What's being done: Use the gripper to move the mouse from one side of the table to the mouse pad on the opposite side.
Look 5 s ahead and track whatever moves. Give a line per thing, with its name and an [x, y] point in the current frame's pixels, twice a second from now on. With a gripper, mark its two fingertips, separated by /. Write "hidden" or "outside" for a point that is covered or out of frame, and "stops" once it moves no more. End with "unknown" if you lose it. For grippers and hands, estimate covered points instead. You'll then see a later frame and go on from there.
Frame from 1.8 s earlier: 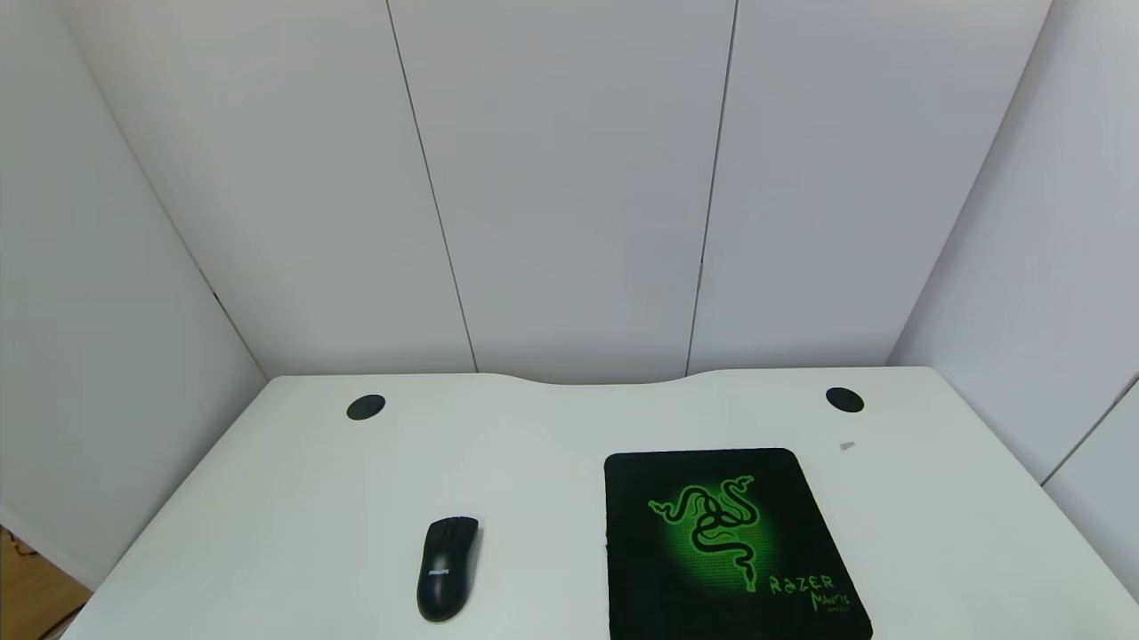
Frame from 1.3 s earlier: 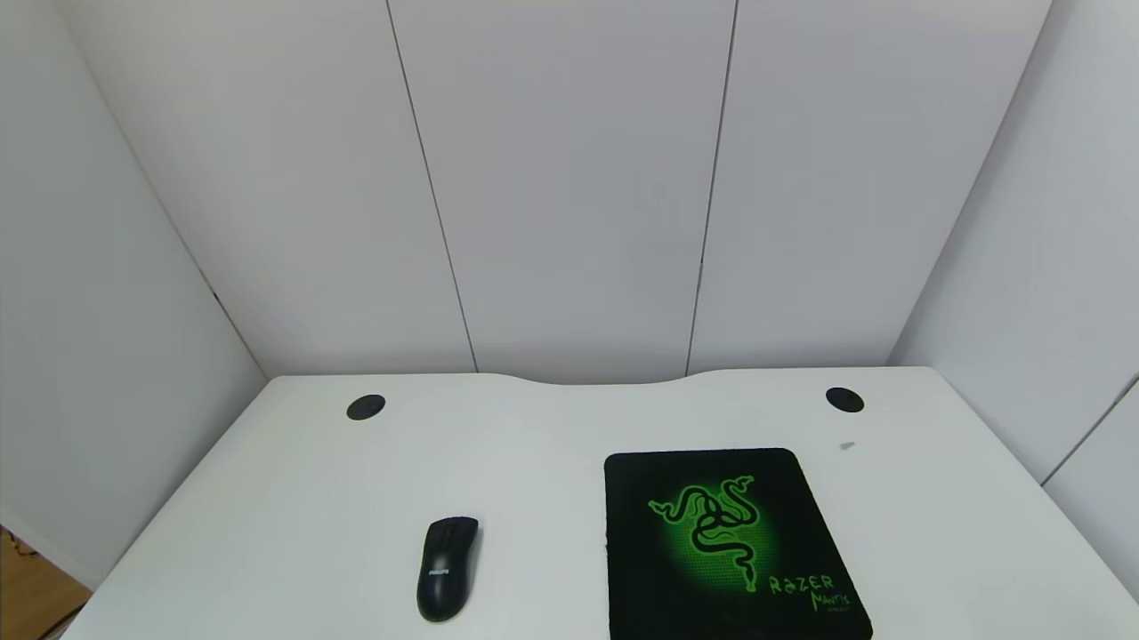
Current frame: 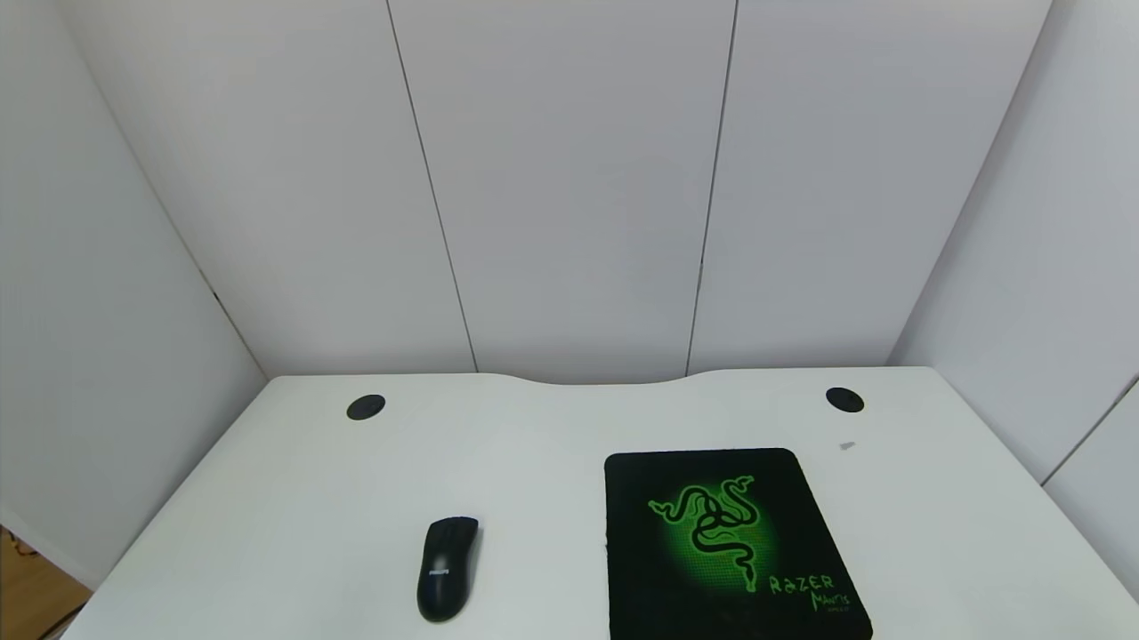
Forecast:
robot's left gripper: outside outside/[130, 549] [99, 524]/[232, 527] [215, 531]/[336, 524] [305, 550]/[411, 539] [350, 559]/[446, 549] [370, 568]/[461, 560] [386, 558]/[472, 547] [406, 557]/[458, 551] [412, 557]/[455, 552] [409, 547]/[454, 542]

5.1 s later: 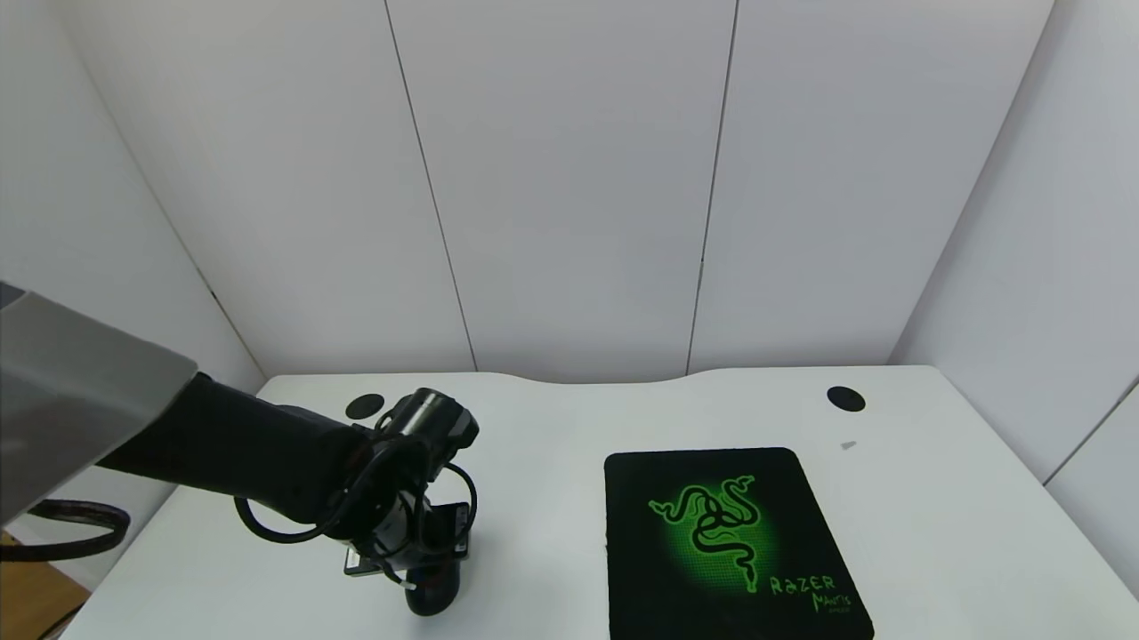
black computer mouse: [436, 560] [482, 555] [531, 553] [585, 558] [639, 563] [681, 574] [701, 594] [695, 590] [685, 582] stops
robot's left gripper: [407, 548]/[452, 541] [436, 533]/[482, 525] [507, 534]/[555, 526] [561, 538]/[610, 531] [617, 543]/[664, 535] [660, 545]/[706, 540] [672, 561]/[716, 558] [667, 562]/[709, 559] [661, 557]/[702, 554] [652, 560]/[707, 556] [643, 559]/[714, 553]

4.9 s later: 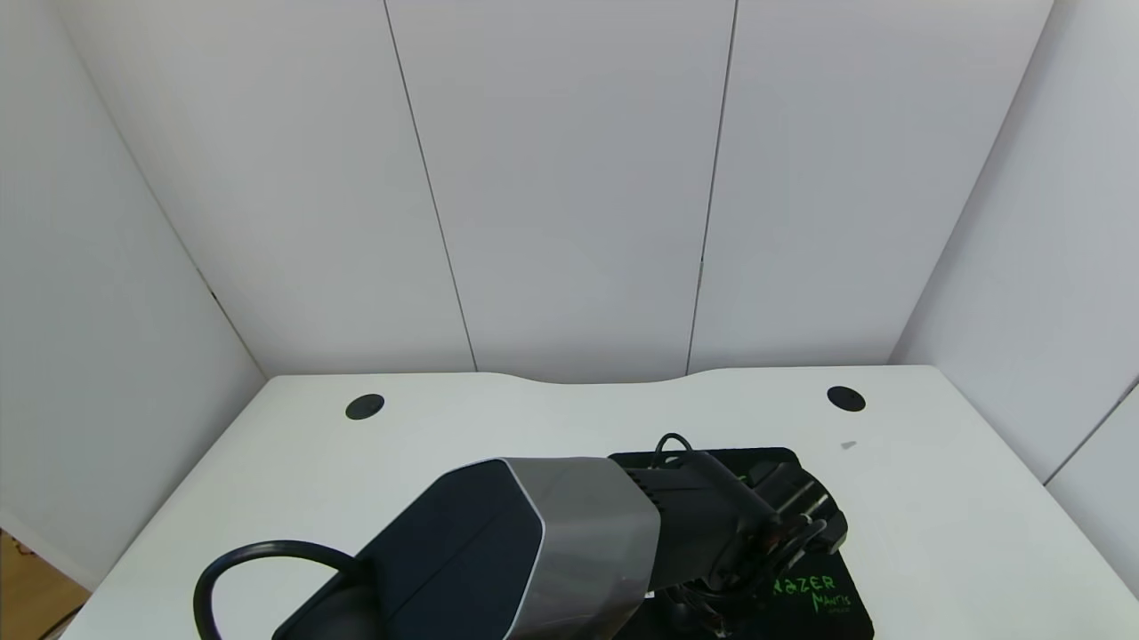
robot's left gripper: [645, 558]/[713, 554] [641, 558]/[717, 552] [623, 523]/[703, 517] [538, 439]/[615, 427] [436, 388]/[515, 376] [310, 375]/[400, 361] [192, 378]/[303, 363] [63, 402]/[200, 386] outside/[33, 425] outside outside

